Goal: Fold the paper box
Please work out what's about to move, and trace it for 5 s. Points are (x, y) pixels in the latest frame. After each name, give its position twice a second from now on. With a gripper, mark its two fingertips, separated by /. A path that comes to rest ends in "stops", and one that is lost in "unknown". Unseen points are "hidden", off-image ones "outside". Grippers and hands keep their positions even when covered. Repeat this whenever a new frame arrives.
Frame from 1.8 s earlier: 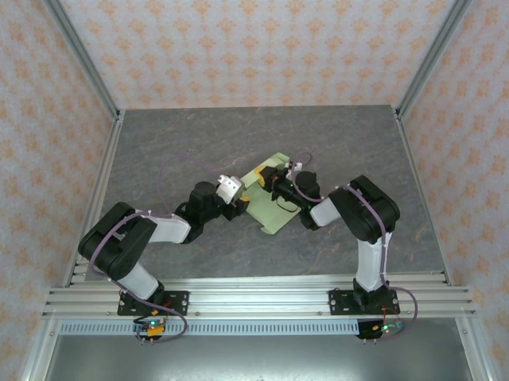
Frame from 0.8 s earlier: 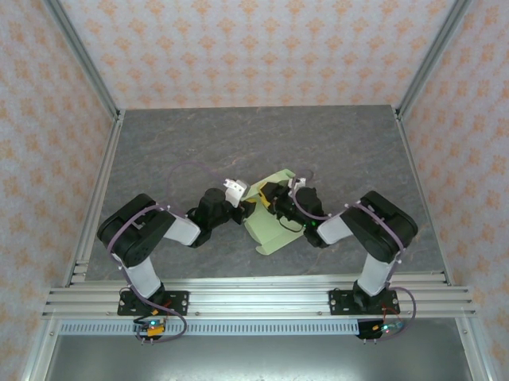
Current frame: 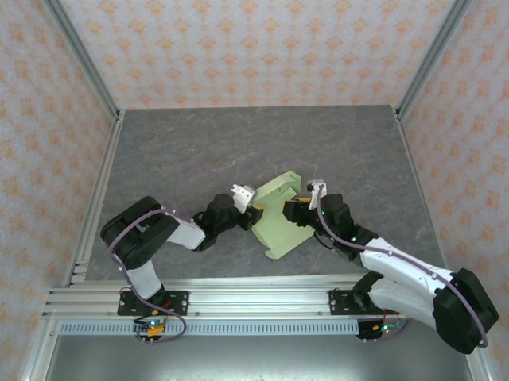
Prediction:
light green paper box: (282, 214) (284, 215) (285, 211) (285, 212) (286, 213) (286, 214) (286, 219) (285, 224) (283, 226) (279, 224) (278, 227)
robot's left gripper: (253, 200)/(262, 207) (254, 201)/(263, 209) (253, 201)/(262, 209) (248, 204)/(261, 215) (236, 215)/(250, 226) (253, 220)/(259, 226) (251, 212)/(259, 216) (251, 205)/(260, 209) (255, 201)/(263, 203) (256, 201)/(258, 201) (255, 196)/(256, 197)
robot's right gripper: (285, 202)/(295, 200) (280, 174)/(294, 185) (266, 185)/(269, 193) (266, 187)/(267, 191) (266, 187)/(268, 191) (271, 189)/(272, 193) (275, 193)/(276, 195) (281, 195)/(282, 197) (281, 198)/(282, 200) (283, 198)/(286, 206) (282, 194)/(295, 206)

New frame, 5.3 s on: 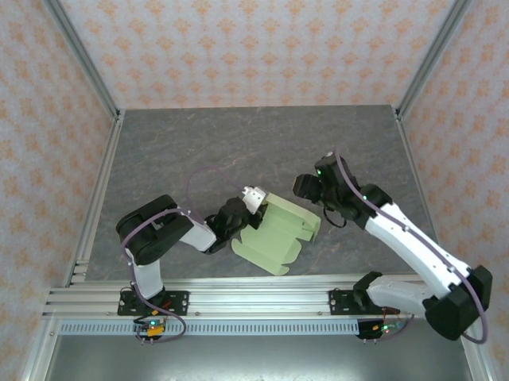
light green paper box: (278, 231) (282, 232) (285, 233) (274, 232) (269, 231) (272, 230) (275, 229) (276, 226) (277, 221) (270, 218) (264, 215)
robot's left gripper: (265, 199)/(266, 200) (277, 200)/(278, 201) (276, 199)/(279, 202) (260, 198)/(270, 206) (270, 197)/(274, 201) (272, 198)/(273, 198) (271, 196)/(273, 198) (271, 197)/(273, 198) (263, 195)/(264, 195) (246, 184)/(247, 184) (243, 188)/(244, 188)
robot's right gripper: (299, 185)/(317, 191) (282, 201)/(297, 202) (278, 195)/(291, 196) (275, 193)/(286, 194) (277, 198)/(287, 201) (276, 197)/(287, 200) (275, 197)/(285, 201) (275, 196)/(285, 200) (280, 188)/(295, 192) (311, 193)/(329, 195) (308, 203)/(325, 196)

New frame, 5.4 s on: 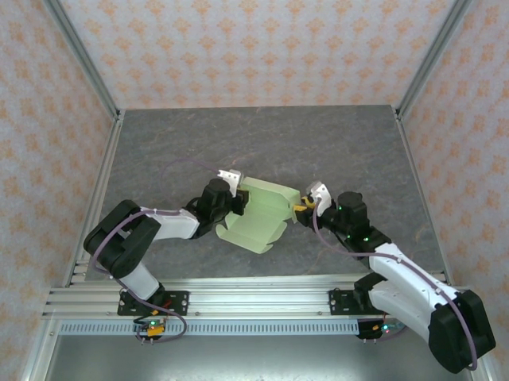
robot's left gripper: (246, 192)/(247, 192) (245, 191)/(246, 191) (243, 190)/(244, 190) (242, 190)/(243, 190) (241, 190)/(242, 190) (240, 192)/(241, 192) (231, 195)/(232, 195) (227, 193)/(228, 193) (226, 194)/(227, 194) (227, 195)/(228, 195) (231, 195)/(232, 194)
robot's right gripper: (295, 207)/(302, 200) (289, 204)/(295, 198) (282, 212)/(287, 205) (285, 200)/(293, 193) (280, 200)/(287, 194) (279, 189)/(288, 186) (277, 181)/(286, 181) (271, 181)/(285, 181) (268, 179)/(284, 177) (271, 179)/(278, 178) (275, 174)/(282, 175)

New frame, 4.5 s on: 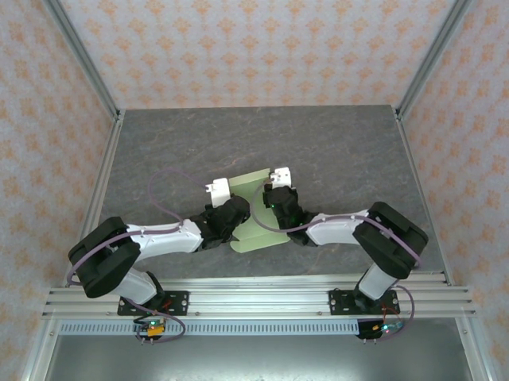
light green paper box: (255, 210) (256, 208) (257, 209) (256, 207) (256, 208) (252, 202) (249, 196) (246, 189) (250, 190) (261, 194) (272, 198)
robot's left gripper: (227, 195)/(228, 195) (231, 195)/(232, 194) (229, 194)/(230, 193) (228, 193)/(229, 193) (230, 194)/(231, 194) (226, 192)/(227, 192) (220, 190)/(221, 189) (217, 192)/(218, 192) (218, 194)/(219, 193) (201, 205)/(219, 184) (204, 186)/(233, 185)
robot's right gripper: (271, 179)/(278, 178) (275, 174)/(283, 175) (262, 187)/(276, 183) (275, 186)/(291, 179) (270, 195)/(284, 188) (274, 192)/(299, 180) (286, 195)/(299, 206) (273, 203)/(284, 214) (266, 201)/(266, 201) (286, 186)/(286, 186) (301, 187)/(302, 186)

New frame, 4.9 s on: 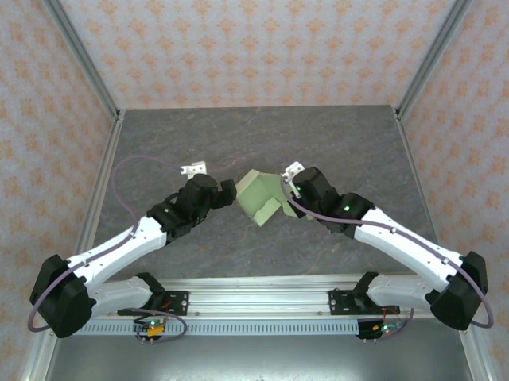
light green paper box: (270, 197) (278, 205) (279, 211) (282, 210) (280, 210) (279, 206) (277, 197) (274, 187) (273, 180) stops
robot's left gripper: (200, 188)/(229, 184) (231, 189)/(255, 195) (245, 201)/(266, 205) (249, 204)/(265, 208) (254, 208)/(266, 211) (261, 207)/(268, 208) (256, 191)/(264, 190) (248, 189)/(256, 185) (246, 188)/(254, 184) (245, 192)/(253, 190) (243, 194)/(251, 193)
robot's right gripper: (298, 189)/(298, 189) (306, 192)/(306, 191) (303, 198)/(303, 197) (308, 195)/(308, 194) (305, 196)/(305, 195) (297, 200)/(306, 187) (323, 188)/(346, 185) (298, 209)/(308, 211) (280, 186)/(289, 189) (276, 190)/(285, 193) (269, 191)/(277, 193)

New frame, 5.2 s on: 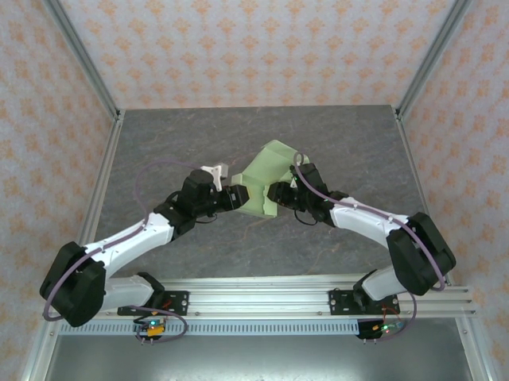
light green paper box: (269, 179) (271, 177) (272, 175) (274, 176) (274, 177) (271, 184) (274, 189) (278, 183) (282, 173) (282, 167) (281, 164)
robot's left gripper: (241, 194)/(249, 192) (242, 187)/(250, 186) (245, 189)/(253, 188) (248, 192)/(256, 191) (248, 190)/(256, 189) (248, 189)/(256, 188) (251, 188)/(259, 186) (256, 188)/(263, 183) (262, 186)/(266, 178) (264, 183)/(266, 175) (265, 180)/(267, 172)
robot's right gripper: (269, 192)/(278, 195) (270, 199)/(276, 201) (274, 193)/(283, 195) (275, 192)/(283, 194) (275, 188)/(283, 191) (286, 191)/(298, 195) (284, 199)/(294, 203) (293, 196)/(302, 203) (306, 200)/(311, 212) (314, 177)/(309, 193) (305, 171)/(299, 187)

